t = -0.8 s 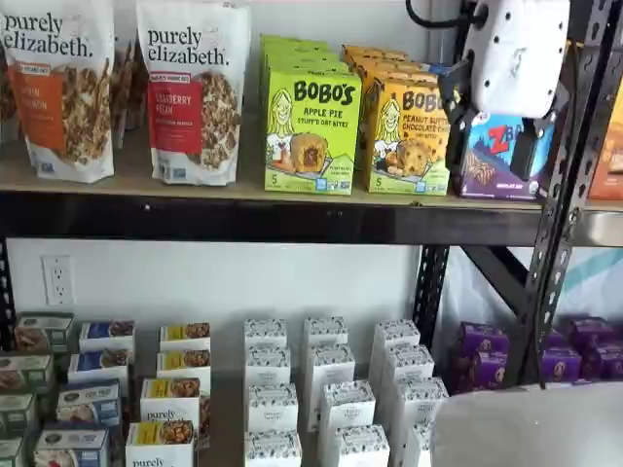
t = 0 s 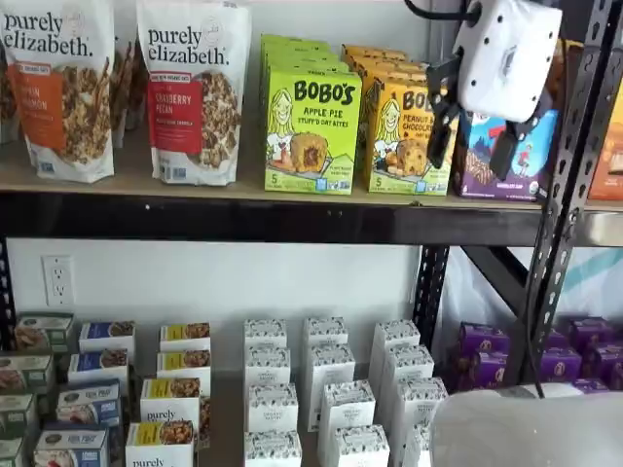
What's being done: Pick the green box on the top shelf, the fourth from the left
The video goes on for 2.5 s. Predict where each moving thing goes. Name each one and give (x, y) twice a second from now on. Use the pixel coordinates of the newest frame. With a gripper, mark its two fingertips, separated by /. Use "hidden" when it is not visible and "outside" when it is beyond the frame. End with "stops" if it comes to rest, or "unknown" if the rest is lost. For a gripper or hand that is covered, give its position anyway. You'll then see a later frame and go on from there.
white gripper with black fingers: (435, 168)/(499, 179) (404, 163)/(468, 172) (382, 147)/(444, 153) (358, 126)/(418, 134) (335, 106)/(395, 116) (322, 94)/(383, 104)

